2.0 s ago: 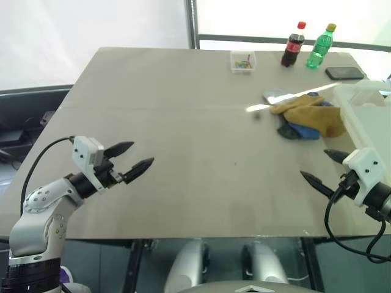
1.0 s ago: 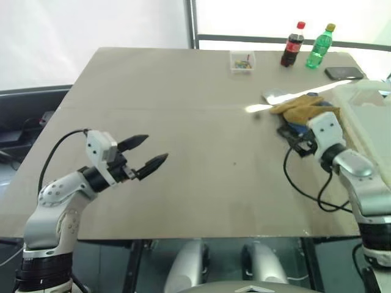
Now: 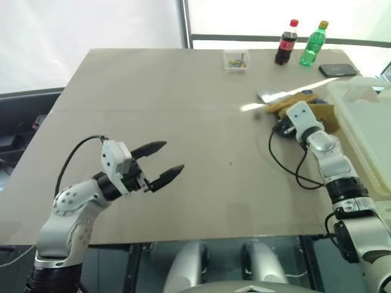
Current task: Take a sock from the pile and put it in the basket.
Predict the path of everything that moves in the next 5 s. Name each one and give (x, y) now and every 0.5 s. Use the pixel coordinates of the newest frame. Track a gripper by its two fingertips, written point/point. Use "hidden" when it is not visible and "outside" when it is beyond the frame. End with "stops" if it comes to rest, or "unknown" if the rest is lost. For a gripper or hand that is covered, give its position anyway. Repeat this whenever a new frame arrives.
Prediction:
mustard yellow sock: (311, 117) (293, 123) (272, 131) (254, 141) (239, 153) (229, 161) (229, 161) (227, 176) (231, 178) (237, 185) (240, 184)
dark green sock: (289, 125) (285, 123) (280, 121) stops
left gripper: (167, 142)/(185, 165) (168, 146)/(185, 169) (168, 146)/(185, 170) (168, 149)/(186, 172) (170, 153)/(188, 175) (177, 157)/(194, 178) (188, 164)/(205, 177) (199, 180)/(200, 182) (202, 178)/(203, 180) (198, 172)/(209, 187) (192, 165)/(206, 183)
right gripper: (282, 117)/(304, 110) (272, 125)/(279, 122) (252, 134)/(255, 132) (235, 142)/(239, 137) (223, 152)/(231, 141) (224, 153)/(235, 139) (241, 151)/(244, 147) (247, 168)/(249, 166) (251, 171)/(252, 169) (256, 178)/(258, 176) (262, 177)/(264, 176)

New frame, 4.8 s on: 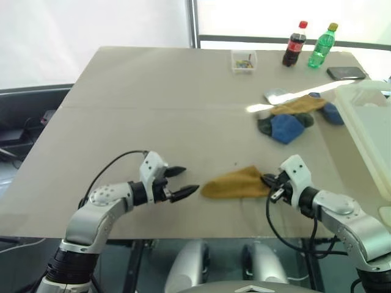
mustard yellow sock: (296, 104) (296, 104) (296, 104) (296, 104) (296, 104) (294, 103) (293, 103) (291, 104) (271, 112) (223, 134) (195, 154)
left gripper: (186, 168)/(200, 186) (202, 160)/(216, 178) (208, 158)/(222, 176) (199, 150)/(214, 168) (191, 142)/(207, 161) (185, 143)/(204, 161) (181, 147)/(201, 165) (179, 147)/(200, 166) (179, 145)/(200, 163) (168, 152)/(187, 168) (159, 167)/(176, 183)
right gripper: (260, 178)/(262, 176) (264, 177)/(266, 175) (265, 175)/(266, 173) (266, 162)/(275, 156) (267, 149)/(284, 139) (272, 122)/(286, 111) (275, 111)/(284, 102) (277, 109)/(281, 105) (257, 116)/(260, 113) (212, 138)/(214, 136) (189, 159)/(193, 150)

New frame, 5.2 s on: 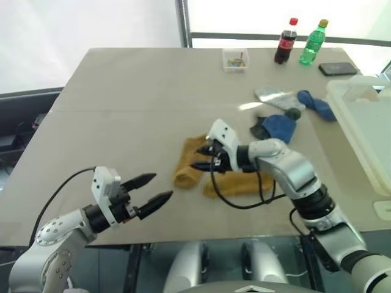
mustard yellow sock: (192, 160) (189, 162) (192, 159) (208, 148) (221, 151) (222, 151) (221, 151) (221, 151) (225, 155) (232, 165) (239, 175)
left gripper: (156, 174)/(173, 191) (153, 183)/(173, 200) (146, 180)/(170, 196) (153, 168)/(176, 180) (178, 152)/(197, 158) (180, 154)/(199, 161) (186, 151)/(205, 154) (194, 154)/(200, 156) (199, 159)/(201, 160) (204, 168)/(206, 169) (210, 176)/(211, 178)
right gripper: (189, 165)/(195, 151) (193, 143)/(199, 132) (201, 146)/(204, 139) (221, 139)/(224, 136) (235, 146)/(238, 143) (234, 149)/(245, 144) (235, 145)/(239, 142) (235, 145)/(238, 143) (239, 149)/(241, 147) (248, 157)/(250, 155) (257, 165)/(258, 164)

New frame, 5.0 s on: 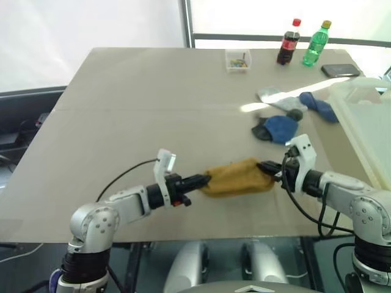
mustard yellow sock: (241, 181) (245, 180) (250, 179) stops
mustard yellow sock: (239, 175) (245, 175) (250, 175) (255, 175) (254, 176) (253, 176) stops
left gripper: (210, 176)/(211, 178) (214, 173)/(218, 180) (217, 167)/(224, 180) (232, 178)/(233, 179) (232, 178)/(233, 180) (231, 177)/(232, 179) (211, 168)/(221, 180) (210, 183)/(222, 191) (232, 183)/(239, 188) (229, 178)/(233, 181) (232, 181)/(237, 184)
right gripper: (257, 165)/(258, 164) (262, 167)/(264, 165) (268, 166)/(270, 164) (274, 165)/(277, 164) (272, 169)/(280, 161) (261, 169)/(263, 167) (256, 178)/(258, 176) (253, 179)/(255, 178) (252, 179)/(254, 177) stops

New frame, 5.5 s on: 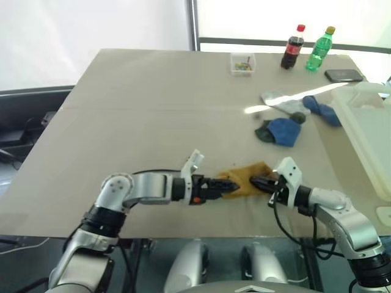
mustard yellow sock: (252, 181) (255, 181) (260, 181) (264, 181) (267, 181) (268, 181) (264, 179) (266, 180) (268, 181) stops
mustard yellow sock: (252, 179) (255, 179) (260, 178) (264, 178) (267, 179) (268, 179) (264, 177) (266, 178) (268, 179) (267, 180) (267, 182)
left gripper: (236, 184)/(240, 187) (249, 174)/(253, 177) (263, 168)/(266, 170) (277, 162)/(279, 164) (283, 165)/(285, 167) (279, 170)/(280, 172) (258, 170)/(264, 178) (243, 160)/(254, 179) (241, 155)/(250, 179) (238, 157)/(246, 183) (234, 159)/(240, 188)
right gripper: (249, 180)/(251, 178) (252, 182)/(254, 180) (256, 184)/(258, 182) (260, 187)/(261, 184) (269, 182)/(271, 180) (270, 172)/(277, 166) (259, 170)/(271, 160) (262, 176)/(272, 167) (265, 179)/(274, 172) (264, 180)/(271, 176) (263, 184)/(267, 181)

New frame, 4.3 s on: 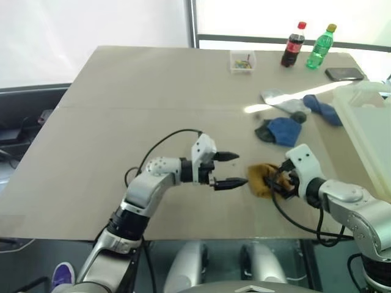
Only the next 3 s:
mustard yellow sock: (268, 181) (267, 182) (285, 153) (337, 108) (371, 109) (367, 111) (364, 109)
mustard yellow sock: (268, 179) (267, 181) (285, 153) (337, 108) (371, 109) (367, 111) (364, 109)
left gripper: (239, 156)/(249, 181) (236, 158)/(242, 186) (241, 152)/(248, 182) (257, 133)/(268, 163) (261, 118)/(277, 146) (242, 120)/(260, 143) (210, 134)/(226, 154)
right gripper: (264, 179)/(273, 174) (264, 183)/(269, 179) (284, 155)/(286, 152) (338, 111)/(341, 108) (372, 113)/(378, 108) (350, 115)/(367, 109) (302, 143)/(330, 132)

